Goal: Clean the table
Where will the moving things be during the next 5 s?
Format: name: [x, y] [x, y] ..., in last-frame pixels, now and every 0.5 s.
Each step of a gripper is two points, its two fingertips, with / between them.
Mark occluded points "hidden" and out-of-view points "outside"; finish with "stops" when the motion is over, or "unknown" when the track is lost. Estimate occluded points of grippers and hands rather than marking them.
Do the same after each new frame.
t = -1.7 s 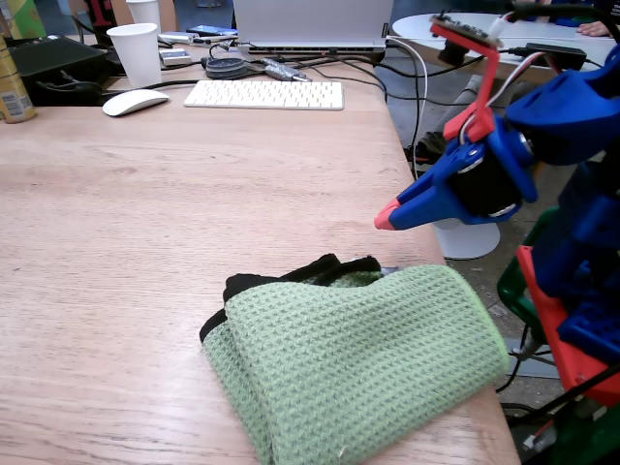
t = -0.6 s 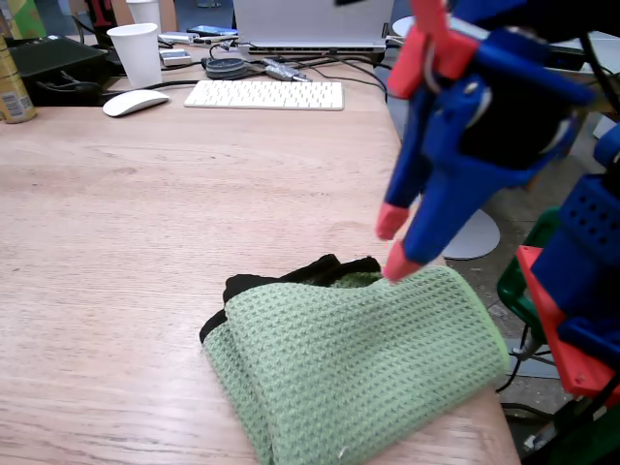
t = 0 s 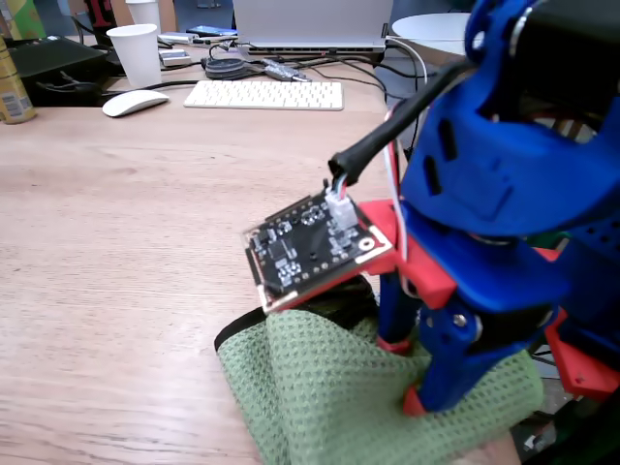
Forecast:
folded green cloth: [373, 386] [364, 274] [347, 195] [299, 249] [252, 303] [260, 256] [224, 215] [151, 195] [77, 174] [129, 171] [181, 167]
blue gripper with red tips: [409, 412]/[388, 351] [381, 290]/[374, 258] [351, 203]/[354, 193] [308, 255]/[312, 241] [265, 306]/[270, 289] [269, 263]/[273, 249] [228, 220]/[236, 209] [151, 193]/[163, 184] [73, 167]/[91, 159] [133, 169]/[143, 160] [194, 171]/[195, 162]

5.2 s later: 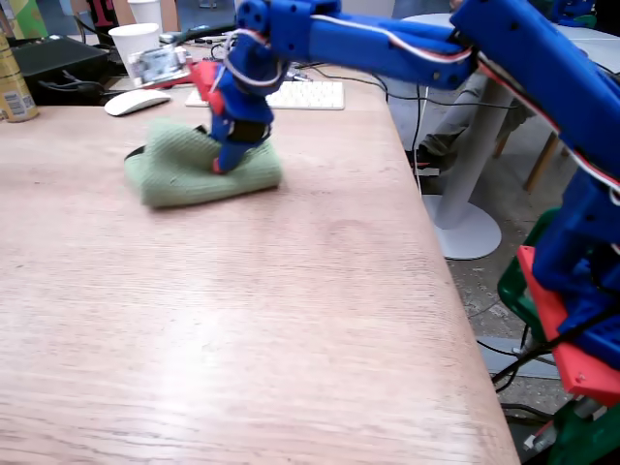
folded green cloth: [201, 166] [266, 89] [294, 80] [295, 184] [336, 304] [360, 375] stops
blue gripper with red tips: [218, 171]/[216, 163] [275, 85]/[276, 80] [307, 73]/[310, 71] [321, 187]/[321, 167] [371, 322]/[357, 259] [381, 324]/[371, 262] [354, 209]/[362, 188] [362, 216]/[367, 204] [369, 220]/[370, 215] stops

